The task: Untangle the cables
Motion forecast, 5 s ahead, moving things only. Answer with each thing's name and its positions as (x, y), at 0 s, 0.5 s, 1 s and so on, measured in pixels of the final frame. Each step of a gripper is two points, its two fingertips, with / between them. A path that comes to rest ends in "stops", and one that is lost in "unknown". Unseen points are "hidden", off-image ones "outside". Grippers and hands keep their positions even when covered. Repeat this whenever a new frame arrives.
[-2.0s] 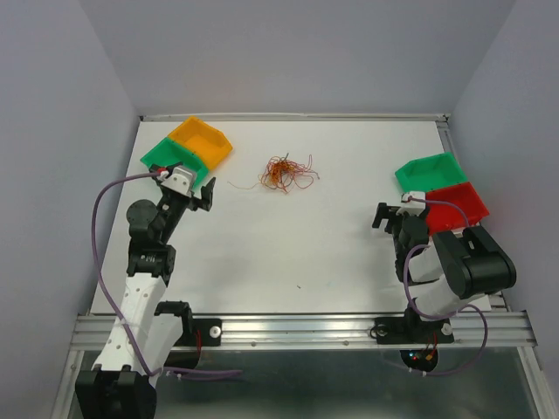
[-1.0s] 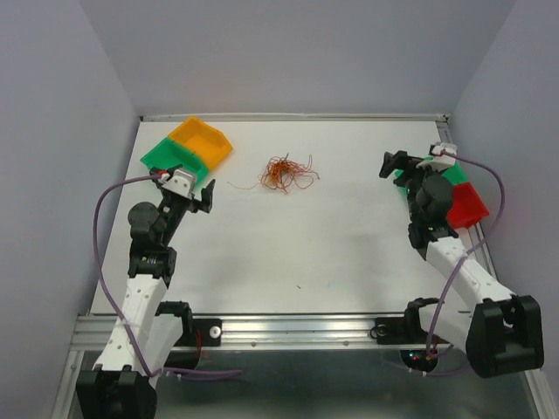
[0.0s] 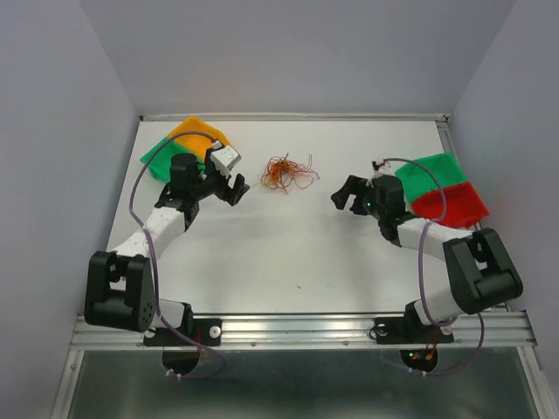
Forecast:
tangle of thin red, orange and black cables: (283, 174) (283, 174) (283, 174) (283, 174) (281, 188) (278, 203) (276, 217) (271, 206) (265, 195) (263, 186) (264, 173)
robot's left gripper: (231, 169)/(248, 186) (235, 174)/(249, 189) (247, 183)/(255, 192) (252, 189)/(252, 189) (252, 172)/(252, 172) (261, 183)/(261, 183) (267, 190)/(267, 190) (262, 169)/(262, 169) (256, 122)/(256, 122) (266, 132)/(266, 132) (219, 91)/(219, 91)
robot's right gripper: (331, 196)/(351, 199) (305, 179)/(326, 180) (304, 177)/(325, 177) (302, 177)/(323, 175) (283, 190)/(297, 176) (269, 202)/(276, 184) (263, 196)/(266, 187) (261, 201)/(263, 194) (261, 218)/(267, 197) (268, 208)/(268, 207) (282, 216)/(282, 216)

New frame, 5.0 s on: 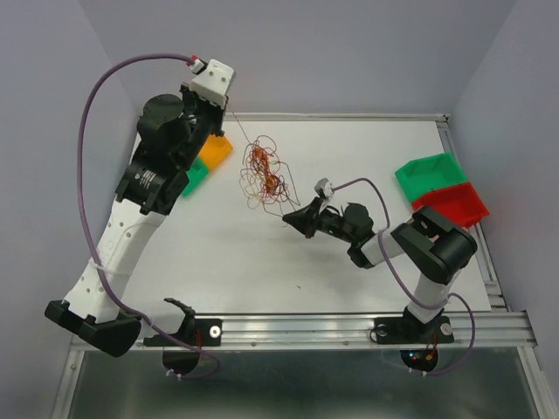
tangle of thin red, orange and black cables: (264, 173) (231, 155) (228, 161) (248, 171) (260, 180) (271, 190) (276, 193) (275, 191) (274, 190) (277, 194) (280, 201)
robot's left gripper: (219, 91)/(219, 91) (142, 60)/(142, 60) (201, 85)/(201, 85) (241, 109)/(241, 109) (225, 107)/(225, 107) (198, 101)/(198, 101) (219, 118)/(219, 118) (131, 108)/(131, 108) (182, 107)/(182, 107) (227, 129)/(227, 129) (243, 138)/(243, 138)
robot's right gripper: (282, 216)/(282, 216) (324, 225)/(324, 225) (309, 216)/(329, 204) (275, 197)/(290, 177) (283, 187)/(283, 186) (298, 211)/(300, 209) (302, 216)/(302, 216) (358, 206)/(358, 206) (311, 206)/(330, 199) (275, 206)/(285, 185) (259, 202)/(266, 179)

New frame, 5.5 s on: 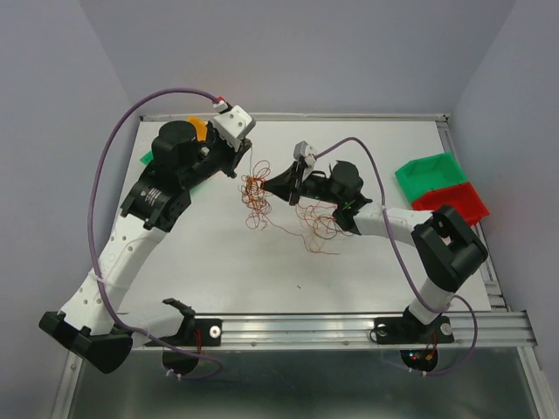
tangle of thin red, orange and black cables: (283, 207) (293, 201) (304, 195) (306, 194) (307, 197) (309, 197) (303, 196) (294, 196) (296, 202) (299, 210) (299, 206)
robot's left gripper: (252, 143)/(252, 143) (236, 172)/(257, 193) (203, 157)/(234, 175) (251, 171)/(267, 195) (272, 162)/(283, 181) (285, 169)/(285, 169) (275, 167)/(275, 167) (242, 162)/(242, 162) (262, 174)/(262, 174) (276, 197)/(276, 197) (270, 178)/(270, 178)
robot's right gripper: (260, 185)/(260, 185) (274, 172)/(274, 172) (291, 157)/(291, 157) (292, 157)/(292, 157) (288, 161)/(288, 161) (287, 162)/(287, 162) (326, 156)/(326, 156) (381, 142)/(381, 142) (291, 194)/(308, 178) (278, 195)/(279, 193) (291, 190)/(291, 190)

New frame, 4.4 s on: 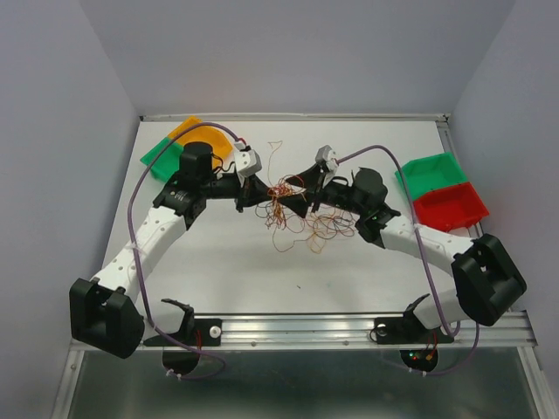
tangle of thin red, orange and black cables: (299, 210) (298, 208) (305, 200) (279, 200) (286, 210) (286, 211) (289, 208) (273, 212) (269, 215) (270, 208) (273, 197)
robot's left gripper: (276, 195)/(276, 195) (270, 181)/(270, 181) (255, 160)/(255, 160) (233, 153)/(233, 153) (253, 169)/(253, 169) (253, 173)/(253, 173) (225, 163)/(225, 163) (220, 155)/(220, 155) (241, 162)/(241, 162) (230, 121)/(230, 121) (204, 47)/(204, 47)
robot's right gripper: (277, 200)/(283, 183) (289, 190)/(289, 190) (313, 177)/(316, 176) (310, 180)/(329, 171) (276, 199)/(288, 180) (268, 186)/(268, 186) (310, 191)/(312, 191) (323, 195)/(338, 194) (271, 209)/(286, 193) (254, 204)/(258, 198) (261, 206)/(264, 202)

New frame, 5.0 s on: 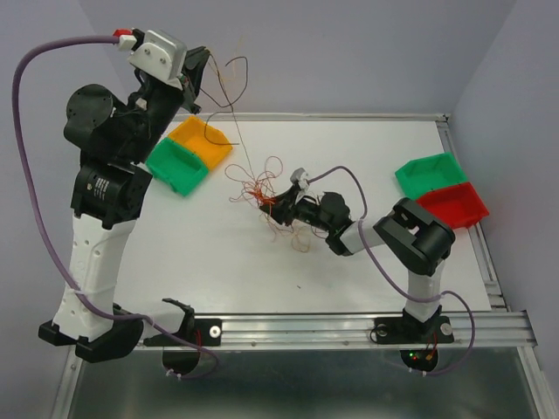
tangle of thin red, orange and black cables: (273, 197) (274, 204) (290, 200) (310, 202) (316, 205) (312, 208) (306, 208) (304, 208) (303, 208) stops
robot's left gripper: (204, 47)/(204, 47) (192, 36)/(192, 36) (131, 37)/(131, 37) (94, 35)/(94, 35) (73, 39)/(73, 39) (210, 76)/(210, 76) (242, 104)/(242, 104) (270, 139)/(270, 139) (274, 148)/(274, 148) (276, 151)/(276, 151) (261, 149)/(273, 162)
robot's right gripper: (261, 206)/(264, 202) (278, 220)/(278, 220) (312, 209)/(312, 209) (353, 206)/(353, 206) (375, 208)/(375, 208) (320, 179)/(338, 179) (303, 194)/(324, 185) (291, 212)/(306, 195) (277, 214)/(288, 194) (277, 201)/(277, 201) (304, 193)/(304, 193)

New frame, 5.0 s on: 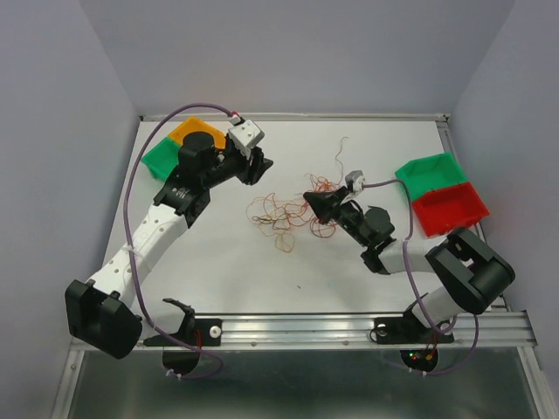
tangle of thin red, orange and black cables: (300, 211) (301, 213) (302, 214) (306, 212) (310, 209) (313, 207) stops
robot's left gripper: (261, 149)/(273, 162) (255, 169)/(269, 186) (257, 181)/(268, 195) (257, 182)/(267, 195) (259, 185)/(269, 197) (264, 183)/(273, 195) (270, 176)/(281, 195) (296, 170)/(303, 191) (306, 175)/(306, 175) (302, 180)/(306, 189) (304, 182)/(308, 198)
robot's right gripper: (304, 193)/(304, 193) (288, 208)/(297, 201) (281, 214)/(288, 210) (283, 216)/(283, 216) (292, 184)/(292, 184) (341, 117)/(341, 117) (351, 114)/(351, 114) (344, 108)/(344, 108) (343, 106)/(343, 106) (365, 83)/(365, 83) (365, 82)/(365, 82)

